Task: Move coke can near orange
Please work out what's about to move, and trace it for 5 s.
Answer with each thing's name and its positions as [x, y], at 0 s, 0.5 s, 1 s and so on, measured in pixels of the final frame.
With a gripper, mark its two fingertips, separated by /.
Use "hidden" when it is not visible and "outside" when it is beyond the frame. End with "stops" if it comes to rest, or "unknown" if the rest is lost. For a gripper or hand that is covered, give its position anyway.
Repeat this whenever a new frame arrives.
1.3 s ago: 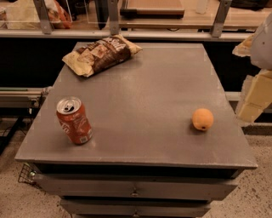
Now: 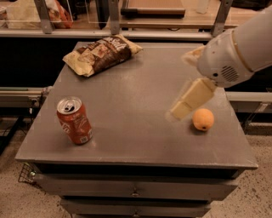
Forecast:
red coke can: [74, 120] [74, 120] [74, 120] [74, 120] [74, 120] [74, 120] [75, 117] [82, 108] [117, 83] [120, 77] [143, 72]
robot gripper: [168, 118]/[182, 58] [135, 115]/[154, 57] [112, 121]/[134, 63] [93, 129]/[119, 72] [75, 134]/[104, 79] [60, 138]/[91, 87] [61, 130]/[85, 93] [72, 115]/[88, 93] [107, 90]/[124, 68] [109, 83]/[127, 62] [133, 77]/[151, 56]

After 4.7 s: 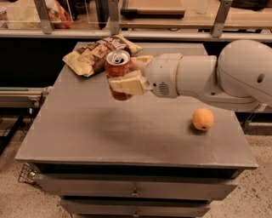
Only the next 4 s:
red coke can: [120, 75] [155, 70] [192, 65] [207, 71] [214, 78] [216, 85] [215, 93] [215, 95] [216, 98]
robot gripper: [109, 81]/[128, 60] [145, 75]/[163, 55] [181, 70]/[200, 52] [197, 76]/[216, 59] [205, 82]/[223, 66] [208, 89]/[225, 73] [207, 95]/[224, 80] [217, 101]/[231, 77] [228, 107]/[238, 74]

